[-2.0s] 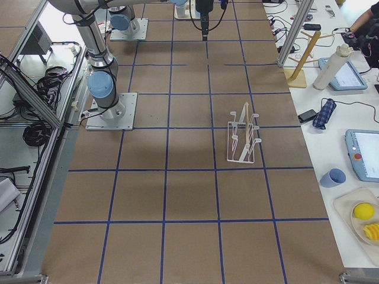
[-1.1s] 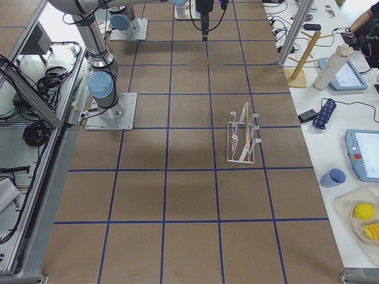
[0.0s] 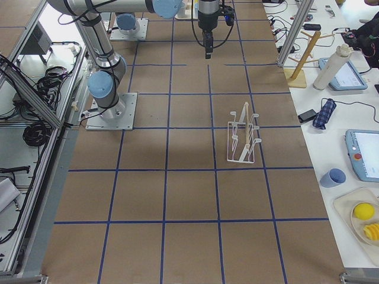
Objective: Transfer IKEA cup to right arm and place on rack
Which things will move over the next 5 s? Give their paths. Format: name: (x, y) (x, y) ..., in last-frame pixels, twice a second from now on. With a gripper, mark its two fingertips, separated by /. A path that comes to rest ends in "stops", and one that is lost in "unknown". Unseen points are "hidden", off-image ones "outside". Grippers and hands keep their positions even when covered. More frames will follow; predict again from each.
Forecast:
robot's left gripper: outside outside outside outside outside outside outside/(202, 4) (207, 5)/(202, 7) (205, 6)/(205, 6) outside outside
robot's right gripper: (206, 46)/(208, 59) (202, 59)/(204, 73) (193, 79)/(194, 97) (190, 72)/(189, 92) (190, 55)/(188, 76) (191, 36)/(184, 56) (194, 23)/(183, 40) (192, 16)/(181, 33) (194, 2)/(184, 20) outside/(188, 7) outside/(188, 4)

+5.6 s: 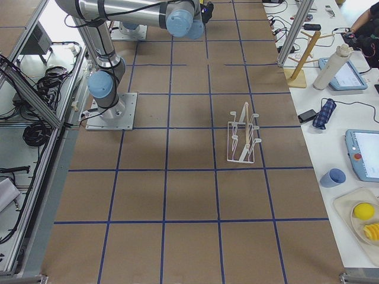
robot's right gripper: outside/(185, 1) outside/(188, 1) outside/(193, 2) outside/(197, 5) outside/(196, 3) outside/(196, 2) outside/(197, 1) outside outside stops

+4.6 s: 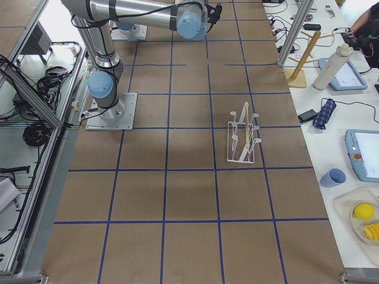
light blue cup: hidden hidden hidden hidden hidden hidden (211, 67) (218, 77) (232, 94) (237, 105) (235, 111)
robot's right gripper: outside outside outside outside outside/(191, 13) (197, 20)/(197, 33) (205, 43)/(206, 55) (218, 69)/(221, 78) (233, 86)/(236, 95) (236, 94)/(239, 103) (236, 99)/(238, 109)

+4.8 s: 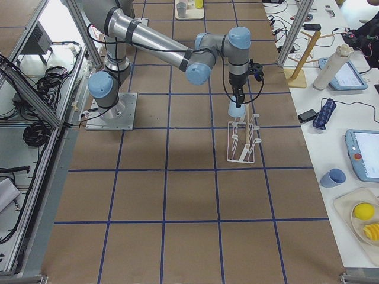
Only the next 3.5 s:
light blue cup: (236, 108) (234, 113) (233, 118) stops
robot's right gripper: (236, 98)/(239, 107) (236, 99)/(238, 108) (236, 95)/(240, 108) (234, 91)/(238, 105) (222, 66)/(227, 78) (209, 41)/(214, 52) (202, 34)/(206, 45) (202, 32)/(204, 43)

